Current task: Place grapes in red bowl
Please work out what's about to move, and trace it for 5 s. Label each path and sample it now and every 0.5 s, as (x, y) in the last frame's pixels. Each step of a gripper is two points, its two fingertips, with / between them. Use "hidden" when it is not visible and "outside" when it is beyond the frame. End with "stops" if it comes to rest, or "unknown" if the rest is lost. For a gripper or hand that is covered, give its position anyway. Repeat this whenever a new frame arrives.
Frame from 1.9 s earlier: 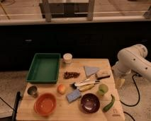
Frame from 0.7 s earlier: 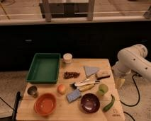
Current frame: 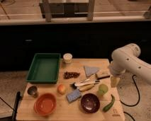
robot's right gripper: (111, 87)/(107, 70) (105, 85)/(101, 69) (98, 84)/(93, 68) (92, 83)/(87, 67) (89, 81)/(84, 66) (85, 80)/(81, 65) (82, 80)/(78, 65) (80, 79)/(76, 65) (78, 80)/(75, 66) (77, 80)/(74, 67) (76, 80)/(74, 67)

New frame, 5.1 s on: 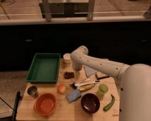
robot's right gripper: (76, 80)/(74, 67) (75, 81)/(74, 68) (75, 81)/(74, 69) (75, 81)/(74, 69) (76, 81)/(74, 69) (75, 81)/(74, 69) (76, 81)/(74, 69) (76, 81)/(74, 69) (76, 81)/(74, 69) (76, 81)/(74, 69) (76, 79)/(75, 71)

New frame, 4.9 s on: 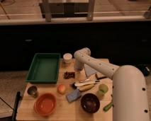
robot's right gripper: (76, 79)/(75, 71) (76, 80)/(75, 69) (76, 78)/(75, 70) (78, 80)/(76, 68) (77, 80)/(76, 69) (78, 80)/(75, 68) (77, 80)/(75, 69) (77, 80)/(75, 69) (77, 81)/(75, 69) (77, 79)/(75, 71) (76, 76)/(76, 73)

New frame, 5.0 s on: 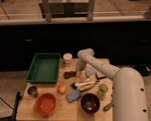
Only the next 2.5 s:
robot's right gripper: (76, 76)/(76, 73) (77, 74)/(77, 73) (77, 73)/(77, 72) (77, 73)/(77, 72) (77, 73)/(76, 71) (77, 74)/(76, 71)

